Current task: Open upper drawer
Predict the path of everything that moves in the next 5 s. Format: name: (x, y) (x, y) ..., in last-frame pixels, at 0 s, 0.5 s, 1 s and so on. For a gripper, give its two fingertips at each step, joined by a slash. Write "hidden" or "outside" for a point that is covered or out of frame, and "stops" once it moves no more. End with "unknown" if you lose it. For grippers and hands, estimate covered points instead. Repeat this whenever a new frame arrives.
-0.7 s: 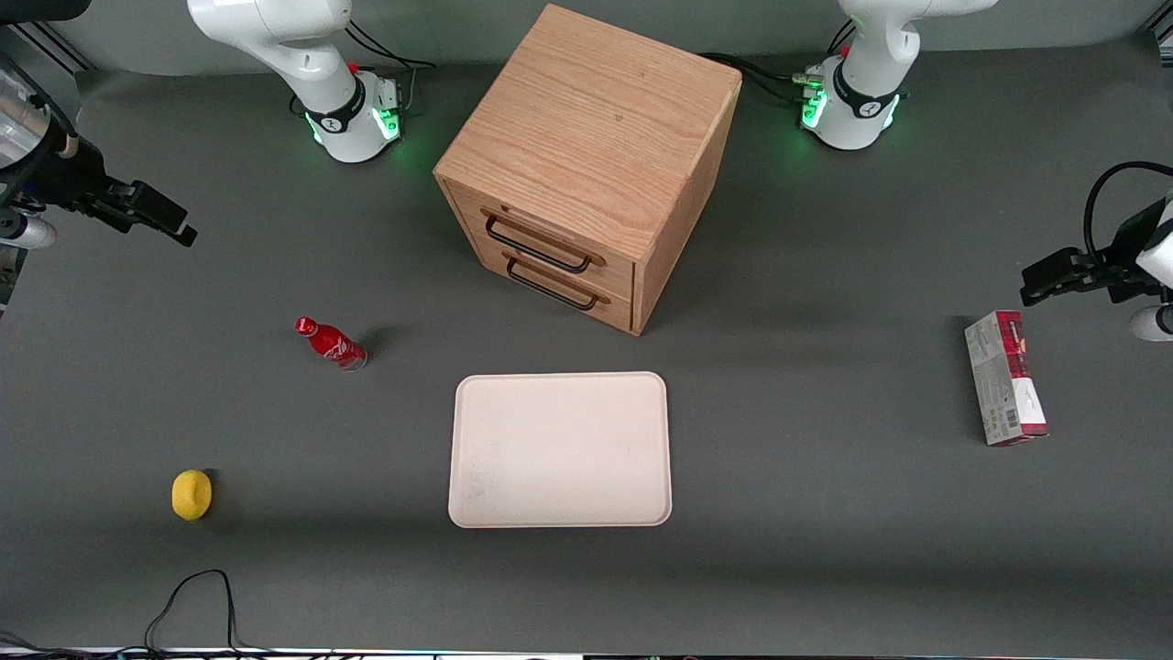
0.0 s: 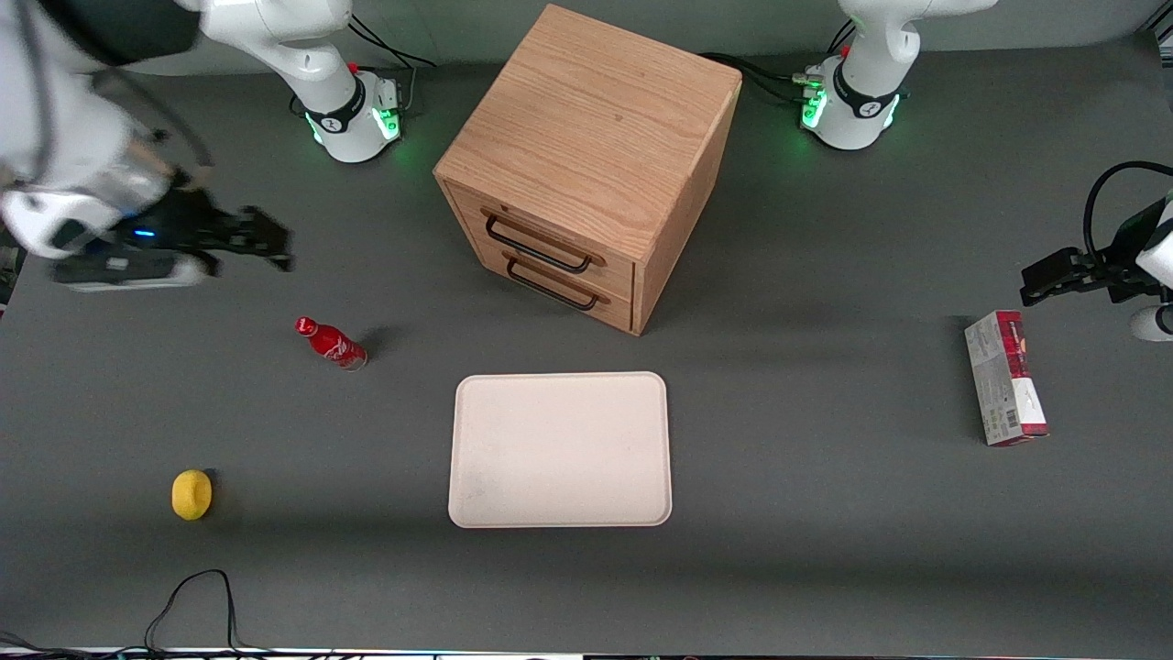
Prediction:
wooden upper drawer with black handle: (575, 176) (575, 176) (575, 176) (575, 176) (575, 176) (569, 189) (553, 217) (532, 256) (513, 290) (503, 307) (502, 308)
gripper: (220, 270)/(287, 265) (437, 263)/(495, 223) (482, 272)/(529, 231) (500, 284)/(543, 245) (504, 295)/(547, 255) (503, 300)/(543, 259) (471, 336)/(512, 294) (429, 382)/(473, 341) (407, 410)/(454, 371) (378, 418)/(429, 380) (166, 331)/(232, 331)

